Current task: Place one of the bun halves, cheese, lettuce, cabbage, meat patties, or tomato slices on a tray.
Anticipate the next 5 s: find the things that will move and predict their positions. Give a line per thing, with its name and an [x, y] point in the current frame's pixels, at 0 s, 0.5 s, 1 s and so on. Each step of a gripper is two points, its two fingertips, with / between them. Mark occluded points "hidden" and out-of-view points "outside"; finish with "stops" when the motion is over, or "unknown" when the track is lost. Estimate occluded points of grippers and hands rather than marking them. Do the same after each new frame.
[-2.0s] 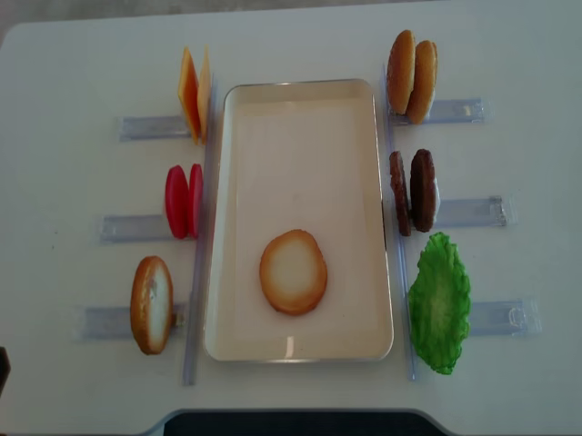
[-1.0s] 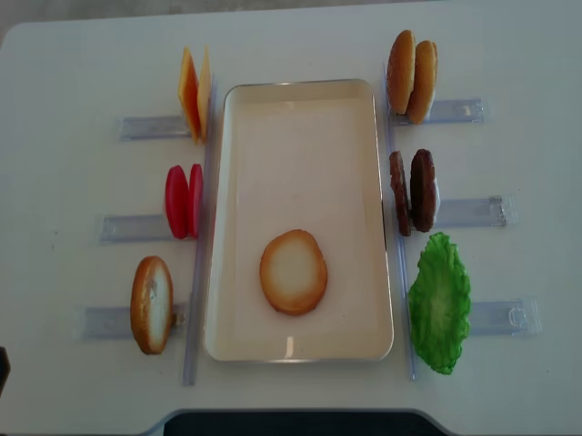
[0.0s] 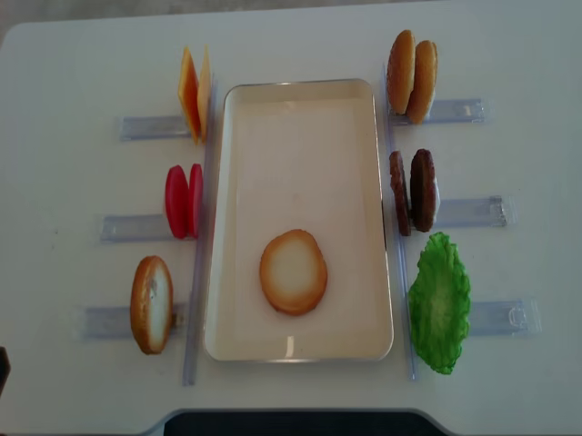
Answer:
green lettuce leaf: [444, 296] [444, 296] [444, 296] [444, 296] [444, 296] [444, 296] [444, 296] [444, 296] [446, 299] [462, 285] [460, 260]
right gripper: outside outside [558, 243]/[577, 245] [508, 281]/[545, 294] [482, 288]/[520, 307] [448, 261]/[465, 284] [425, 259]/[447, 283] [420, 260]/[448, 283] [423, 267]/[460, 288] [446, 250]/[477, 269] [456, 225]/[475, 245]

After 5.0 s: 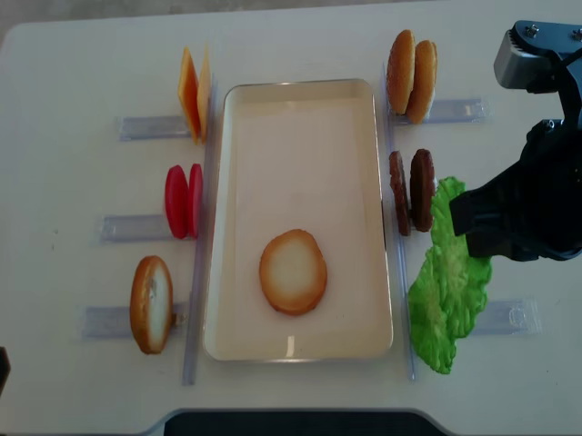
green lettuce leaf: [460, 258] [367, 291] [310, 300] [283, 298] [267, 289] [266, 277] [271, 262] [276, 262] [280, 264] [284, 266] [291, 270]
right gripper: [457, 223]/[475, 243] [383, 273]/[393, 274] [320, 279]/[328, 282] [289, 276]/[295, 279] [272, 270]/[279, 272] [271, 258]/[278, 260] [278, 245]/[285, 247] [285, 246]/[291, 247] [291, 250]/[297, 250] [293, 253]/[301, 253] [301, 244]/[323, 246]

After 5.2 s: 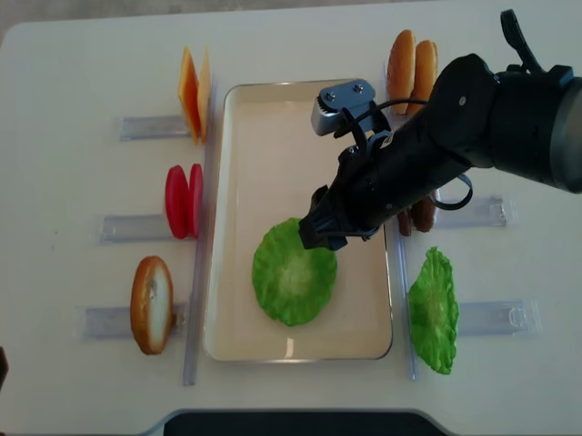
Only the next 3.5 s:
right gripper: [304, 240]/[333, 243] [341, 223]/[376, 228] [460, 200]/[490, 218] outside outside outside outside outside

